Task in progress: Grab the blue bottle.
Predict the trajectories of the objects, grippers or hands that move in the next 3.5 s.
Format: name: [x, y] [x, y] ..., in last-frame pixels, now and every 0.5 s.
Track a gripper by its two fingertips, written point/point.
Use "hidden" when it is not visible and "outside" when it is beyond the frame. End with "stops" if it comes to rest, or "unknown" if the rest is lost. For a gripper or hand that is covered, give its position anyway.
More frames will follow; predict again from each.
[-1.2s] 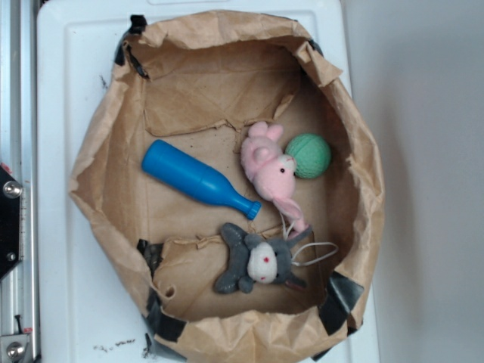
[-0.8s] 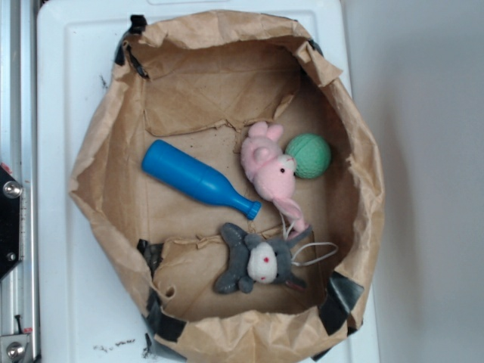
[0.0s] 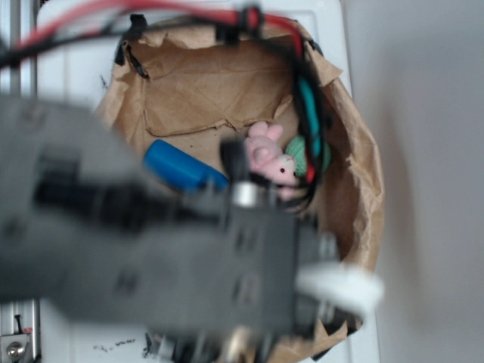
blue plastic bottle: [197, 179] [197, 179] [197, 179] [197, 179] [197, 179] [197, 178] [200, 175] [202, 171]
black robot gripper: outside [266, 180]/[292, 128] [287, 174]/[313, 123] [287, 174]/[313, 123] [257, 175]/[281, 124] [225, 179]/[247, 128] [216, 187]/[233, 139] [206, 195]/[218, 150]

